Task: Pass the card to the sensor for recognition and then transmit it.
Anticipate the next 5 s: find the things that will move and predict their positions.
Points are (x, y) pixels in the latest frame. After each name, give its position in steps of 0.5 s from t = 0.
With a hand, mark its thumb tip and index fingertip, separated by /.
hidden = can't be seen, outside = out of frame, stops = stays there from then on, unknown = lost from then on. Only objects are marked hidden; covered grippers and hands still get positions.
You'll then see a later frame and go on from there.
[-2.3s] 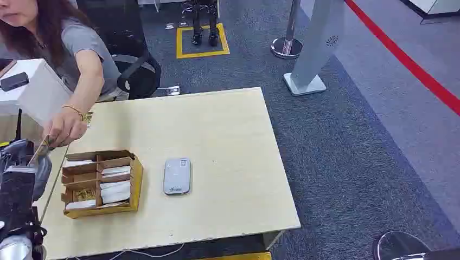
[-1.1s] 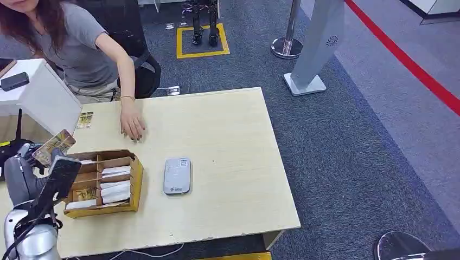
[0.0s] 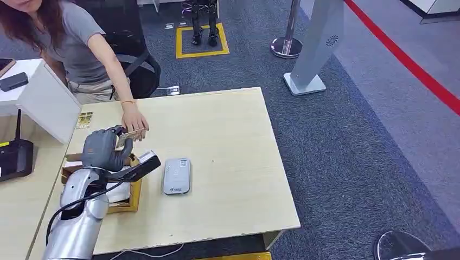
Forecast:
gold printed card: (132, 134) (139, 147) (152, 151) (157, 154) (160, 162) (163, 171) (165, 176) (164, 177) (163, 178) (157, 175) (137, 159)
robot hand: (129, 139)/(124, 130) (137, 149)/(135, 140) (150, 154)/(152, 147) (155, 157)/(157, 150) (159, 166)/(161, 158) (162, 174)/(165, 166) (163, 179)/(166, 171) (160, 180)/(164, 172) (158, 181)/(161, 173) (155, 178)/(157, 170) (138, 162)/(138, 155)
human hand on the right: (123, 129)/(135, 140) (124, 131)/(134, 140) (124, 132)/(134, 140) (124, 132)/(134, 140) (124, 132)/(134, 140) (124, 132)/(134, 140) (124, 132)/(134, 140) (124, 132)/(134, 140) (124, 132)/(134, 140) (124, 132)/(134, 140) (117, 126)/(124, 132)

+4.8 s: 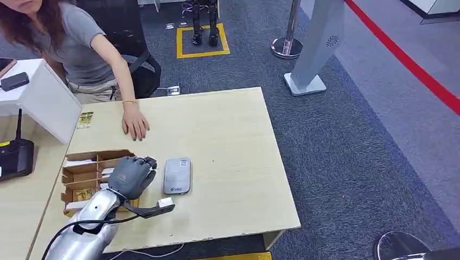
gold printed card: (151, 170) (115, 143) (80, 116) hidden hidden hidden hidden hidden hidden hidden hidden
robot hand: (153, 172)/(155, 164) (116, 148)/(113, 141) (79, 123)/(70, 117) (64, 114)/(47, 108) (63, 117)/(36, 109) (63, 119)/(25, 110) (71, 131)/(14, 117) (68, 149)/(3, 151) (65, 196)/(12, 159) (68, 239)/(71, 199) (74, 257)/(84, 217)
human hand on the right: (124, 132)/(134, 140) (105, 117)/(107, 119) (87, 102)/(81, 99) (82, 99)/(75, 96) (87, 105)/(85, 106) (92, 111)/(94, 116) (106, 123)/(110, 127) (101, 116)/(101, 134) stops

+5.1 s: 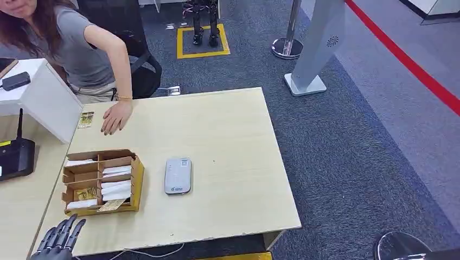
robot hand: (75, 259)/(84, 220) (72, 259)/(84, 214) (75, 257)/(82, 210) (71, 251)/(84, 205) (70, 242)/(86, 199) (79, 241)/(95, 200) (84, 241)/(97, 200) (86, 233)/(97, 193) (90, 223)/(99, 185) (98, 219)/(108, 182) (105, 217)/(115, 181)
human hand on the right: (104, 117)/(101, 131) (104, 117)/(101, 131) (104, 117)/(101, 131) (104, 117)/(101, 131) (104, 117)/(101, 131) (104, 117)/(101, 131) (104, 117)/(101, 131) (104, 117)/(101, 131) (101, 114)/(101, 132) (86, 129)/(85, 145) (84, 134)/(82, 147)

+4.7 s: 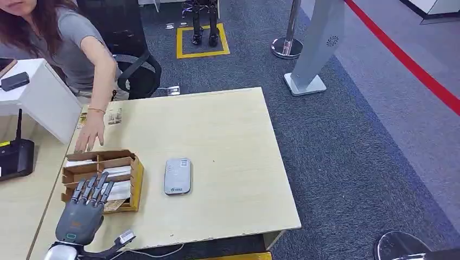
dark smartphone: (4, 68) (4, 68) (4, 68) (4, 68) (4, 68) (4, 68) (12, 59) (25, 50) hidden hidden hidden
robot hand: (101, 218)/(112, 182) (107, 216)/(117, 181) (113, 214)/(123, 180) (115, 213)/(125, 178) (123, 213)/(132, 176) (129, 215)/(138, 178) (130, 219)/(139, 181) (127, 223)/(135, 183) (122, 223)/(129, 184) (118, 219)/(124, 181) (120, 219)/(126, 180)
human hand on the right: (78, 139)/(75, 153) (89, 130)/(87, 144) (100, 121)/(100, 135) (101, 119)/(103, 133) (100, 114)/(103, 131) (30, 67)/(21, 66) (24, 54)/(14, 45) (39, 51)/(32, 42) (50, 61)/(46, 63) (52, 64)/(49, 67) (53, 64)/(51, 68)
human hand on the left: outside outside outside outside outside outside outside (19, 40)/(26, 55) (50, 47)/(46, 62) (57, 57)/(49, 64) (58, 60)/(51, 65)

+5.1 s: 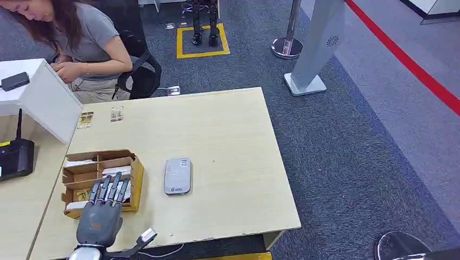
gold printed card: hidden hidden hidden (112, 205) (112, 205) (112, 205) (112, 205) (112, 205) (112, 204) (112, 191) (114, 164)
robot hand: (121, 219)/(127, 180) (121, 224)/(127, 182) (120, 226)/(126, 185) (113, 224)/(119, 183) (105, 221)/(109, 181) (102, 217)/(106, 175) (103, 214)/(106, 173) (105, 214)/(108, 172) (106, 211)/(109, 182) (106, 196)/(109, 186) (108, 171)/(110, 161)

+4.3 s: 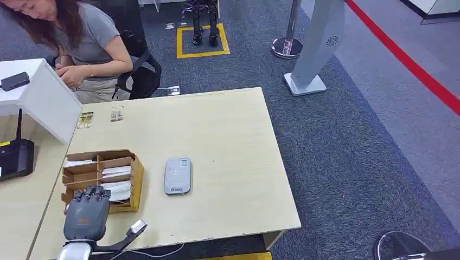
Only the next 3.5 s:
gold printed card: (111, 203) (113, 175) (115, 147) (117, 119) (62, 107) (33, 95) (44, 88) (54, 88)
robot hand: (106, 206)/(109, 195) (107, 181)/(109, 171) (109, 155)/(110, 146) (110, 130)/(111, 121) (58, 117)/(56, 107) (30, 103)/(27, 94) (39, 96)/(37, 87) (48, 96)/(46, 87)
human hand on the right: (58, 68)/(55, 72) (58, 68)/(55, 72) (57, 68)/(54, 71) (57, 68)/(54, 71) (57, 46)/(62, 51) (58, 46)/(64, 65) (57, 73)/(59, 97) (53, 81)/(58, 88)
human hand on the left: (59, 62)/(55, 68) (59, 62)/(55, 68) (59, 62)/(54, 68) (59, 62)/(53, 68) (57, 55)/(50, 66) (55, 54)/(48, 65) (54, 59)/(47, 63) (54, 59)/(45, 62)

